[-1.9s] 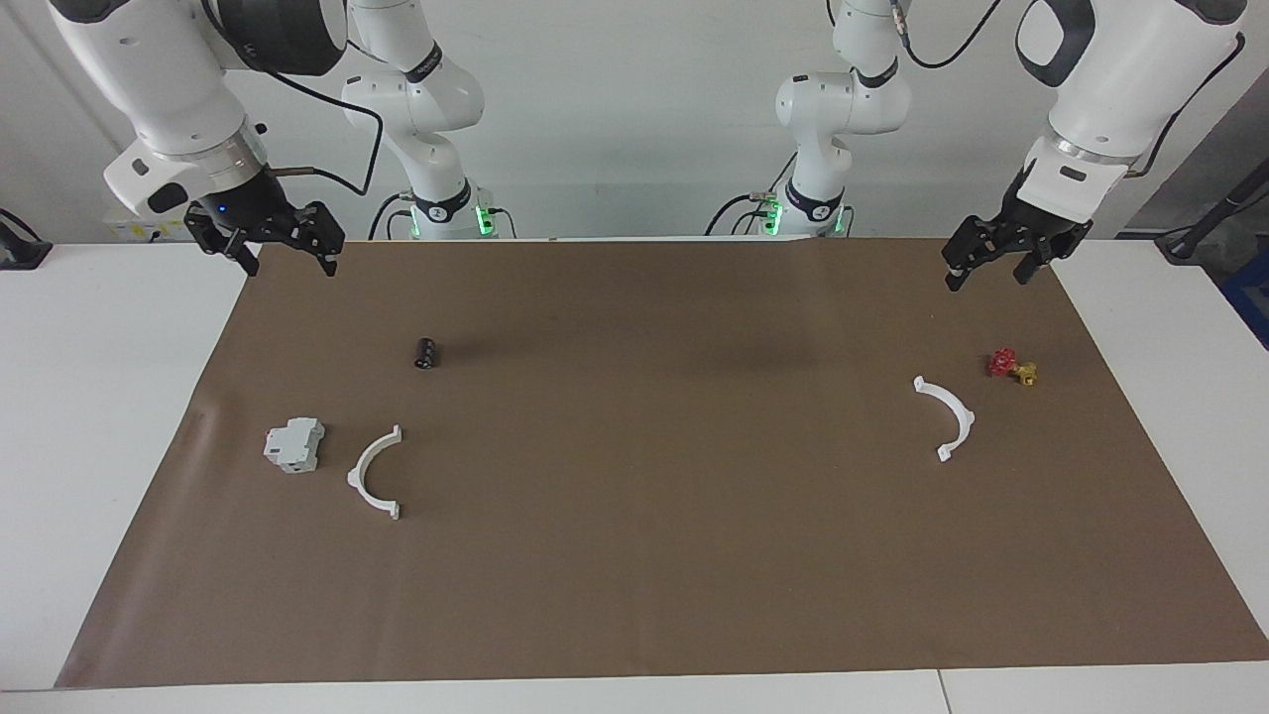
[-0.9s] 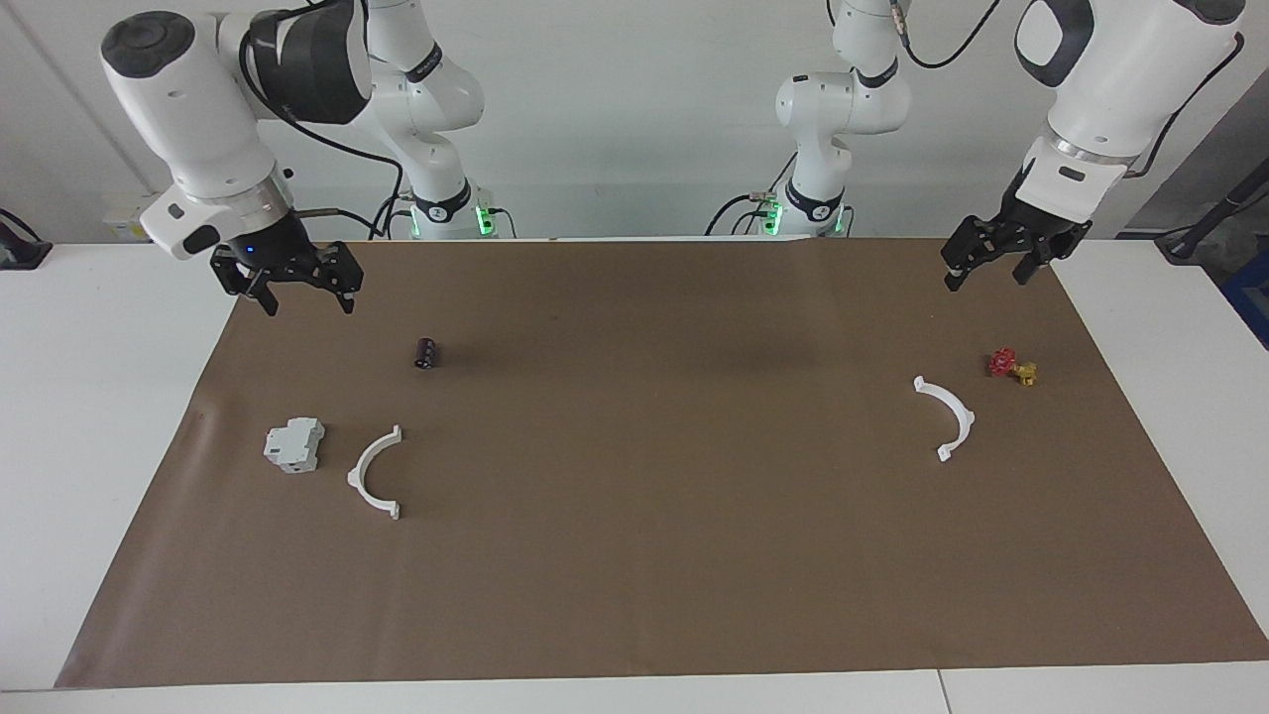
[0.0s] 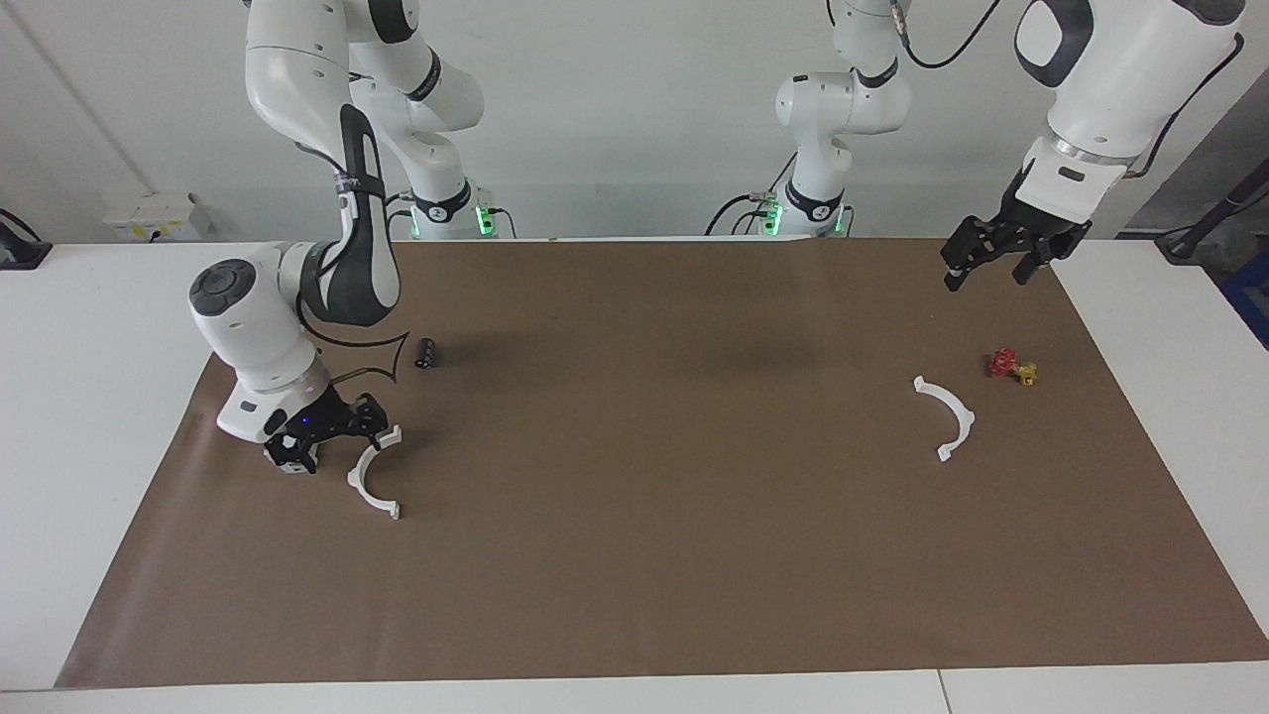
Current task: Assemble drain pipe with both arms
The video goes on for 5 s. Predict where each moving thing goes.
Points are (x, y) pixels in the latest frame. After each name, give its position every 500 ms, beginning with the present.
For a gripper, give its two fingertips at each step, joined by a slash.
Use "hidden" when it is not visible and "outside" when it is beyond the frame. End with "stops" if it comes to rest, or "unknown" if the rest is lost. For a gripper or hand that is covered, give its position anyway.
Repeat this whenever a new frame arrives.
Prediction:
white half-ring pipe clamp: (371, 472) (371, 472) (371, 470) (416, 461) (480, 449) (579, 426) (623, 416) (638, 413) stops
robot's right gripper: (313, 469)/(374, 448) (320, 485)/(375, 462) (340, 484)/(363, 475) (358, 485)/(371, 481) (458, 455)/(471, 453) (570, 418)/(582, 418) (608, 413)/(619, 414) (619, 411)/(631, 412) (621, 412)/(635, 413) (593, 405)/(647, 408) (453, 363)/(518, 364)

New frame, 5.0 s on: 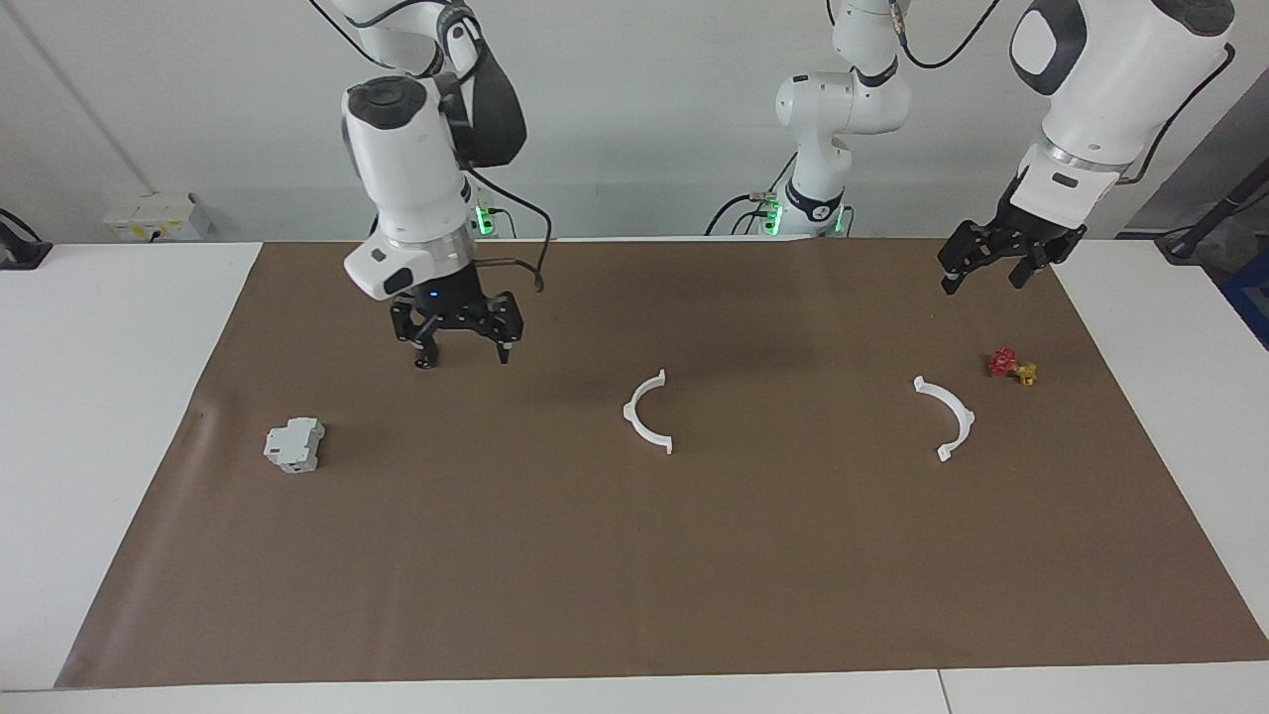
white half-ring pipe clamp: (950, 416) (950, 416) (950, 416) (950, 416) (950, 416) (950, 416) (950, 416) (950, 416) (942, 415) (936, 398) (883, 387)
robot's left gripper: (953, 288)/(1016, 281) (956, 308)/(1017, 302) (944, 352)/(998, 345) (937, 370)/(986, 361) (934, 392)/(973, 374) (952, 401)/(985, 378) (946, 412)/(973, 385) (948, 410)/(960, 397) (947, 407)/(949, 405) (945, 383)/(947, 380) (876, 372)/(878, 370)
robot's right gripper: (436, 359)/(501, 359) (307, 315)/(375, 319) (270, 304)/(336, 310) (250, 290)/(319, 294) (241, 264)/(315, 263) stops

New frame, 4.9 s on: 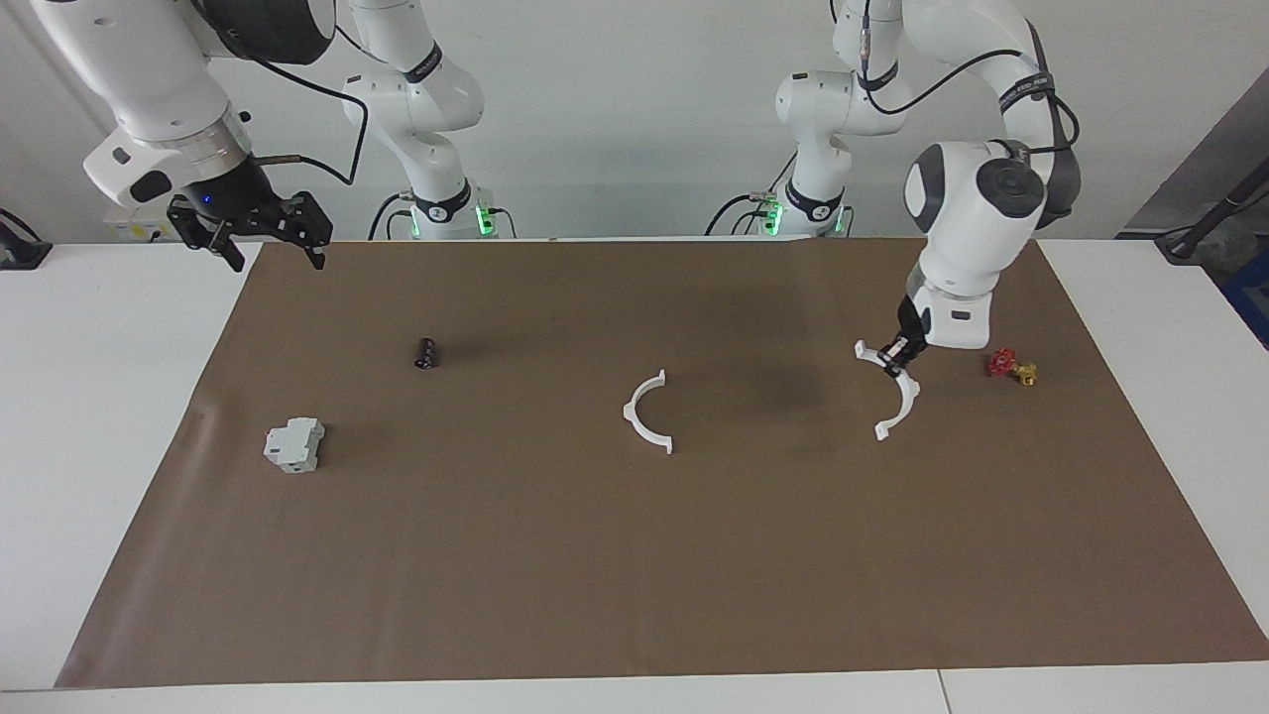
white half-ring pipe clamp: (894, 387) (830, 390) (766, 382) (740, 388) (707, 403) (699, 404) (695, 406) stops
robot's left gripper: (896, 373)/(899, 371) (830, 373)/(833, 371) (758, 367)/(760, 365) (743, 374)/(746, 371) (708, 391)/(711, 390) (697, 392)/(700, 390) stops

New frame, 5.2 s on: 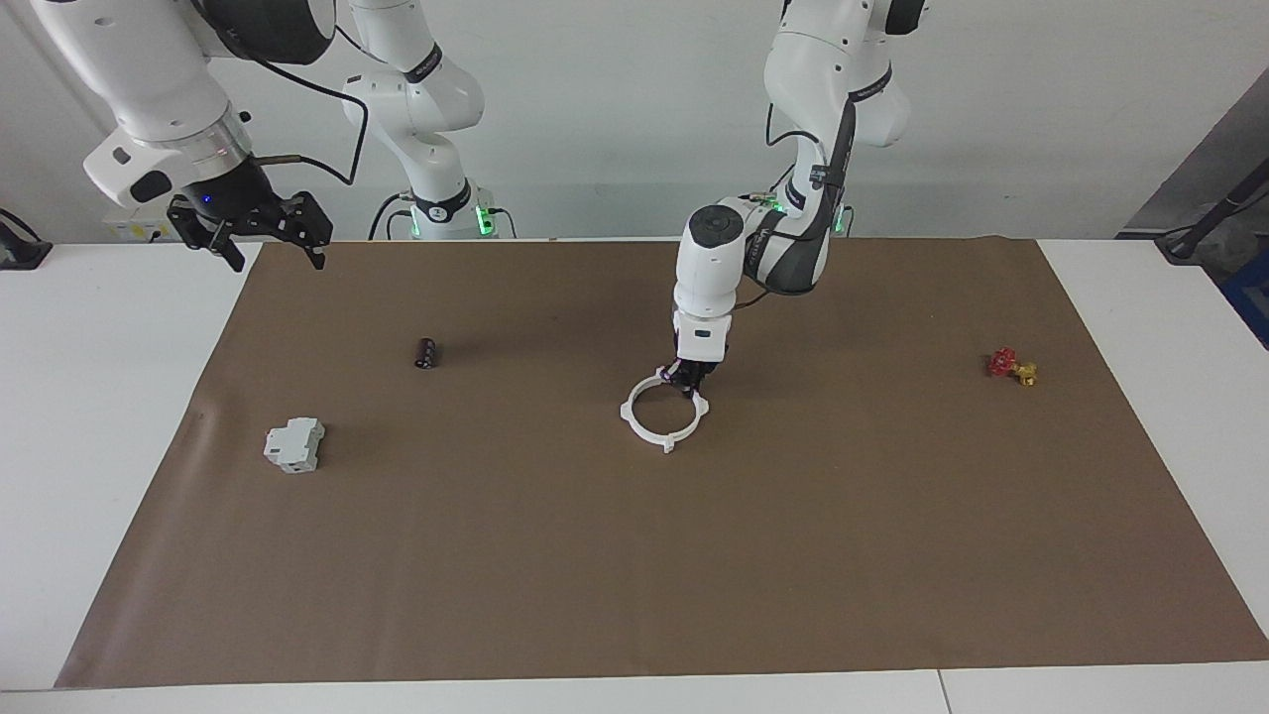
robot's left gripper: (688, 396)/(691, 394) (687, 396)/(690, 394) (687, 396)/(690, 394) (678, 404)/(701, 387) (673, 407)/(709, 381) (677, 406)/(713, 379) (705, 388)/(743, 358) (830, 329)/(879, 303) (953, 283)/(1010, 266) (994, 264)/(1056, 253) (971, 259)/(1039, 254)

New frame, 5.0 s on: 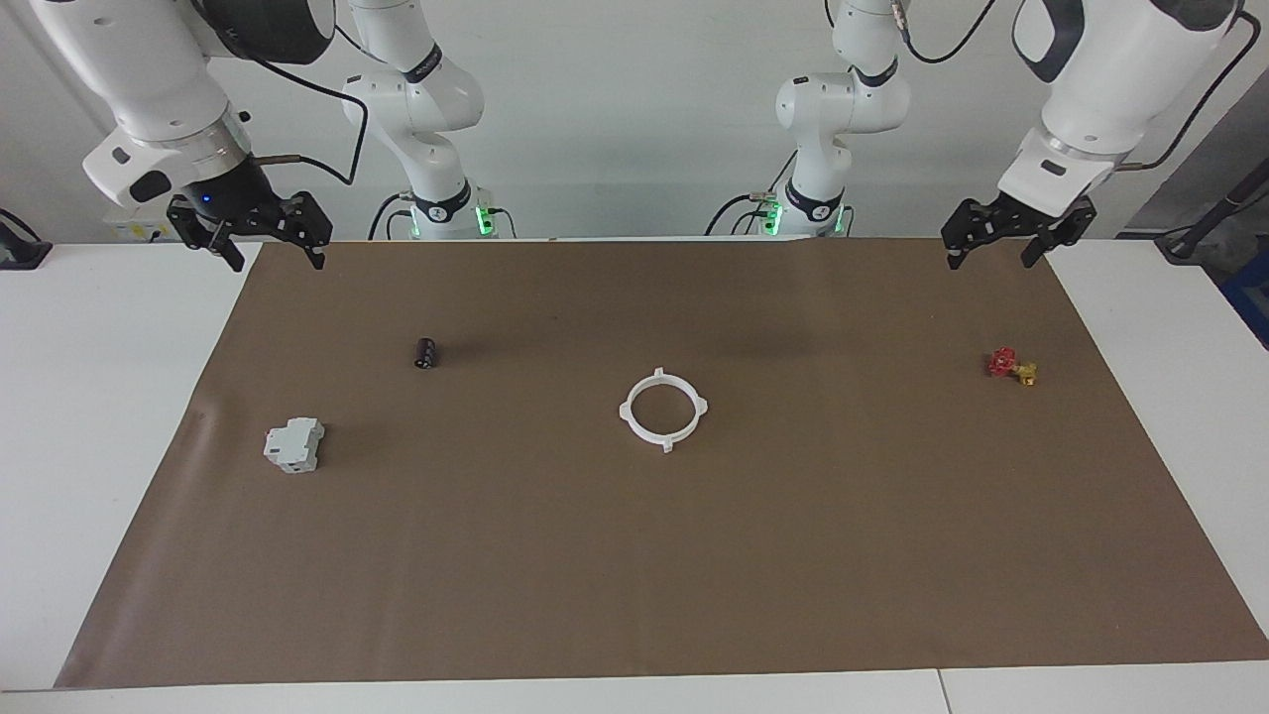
robot's left gripper: (960, 262)/(1029, 259) (946, 263)/(1015, 271) (950, 270)/(1018, 273) (962, 293)/(1030, 293) (957, 314)/(1024, 314) (950, 314)/(1017, 315) (946, 315)/(1013, 315) (945, 315)/(1013, 315) (944, 314)/(1011, 315) (937, 314)/(1004, 314) (933, 314)/(1000, 314)

